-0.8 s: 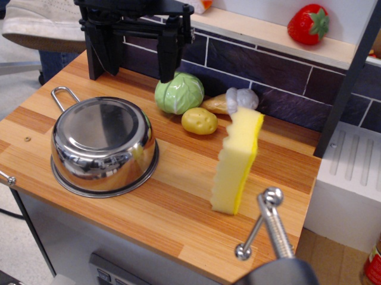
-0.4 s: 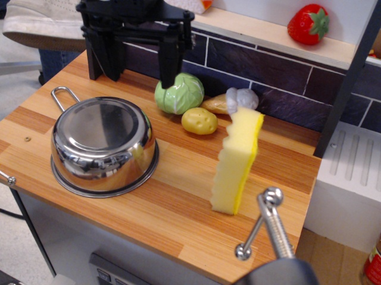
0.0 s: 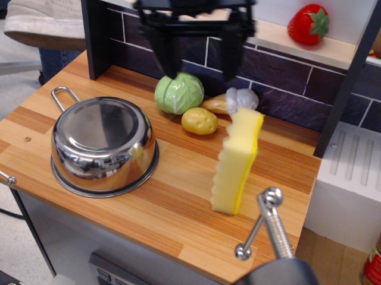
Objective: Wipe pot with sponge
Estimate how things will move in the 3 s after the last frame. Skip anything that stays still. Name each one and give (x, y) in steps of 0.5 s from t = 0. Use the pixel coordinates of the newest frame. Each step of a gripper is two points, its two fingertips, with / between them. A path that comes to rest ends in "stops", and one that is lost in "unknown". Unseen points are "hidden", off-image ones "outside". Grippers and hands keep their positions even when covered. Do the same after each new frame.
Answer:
yellow sponge: (237, 161) (237, 161) (222, 150) (186, 123) (150, 95) (114, 89) (80, 97)
black robot gripper: (172, 78)/(229, 80) (204, 107)/(260, 114) (209, 114)/(259, 122) (173, 87)/(211, 92) (136, 60)/(164, 61) (98, 56)/(119, 58) (57, 69)/(77, 73)

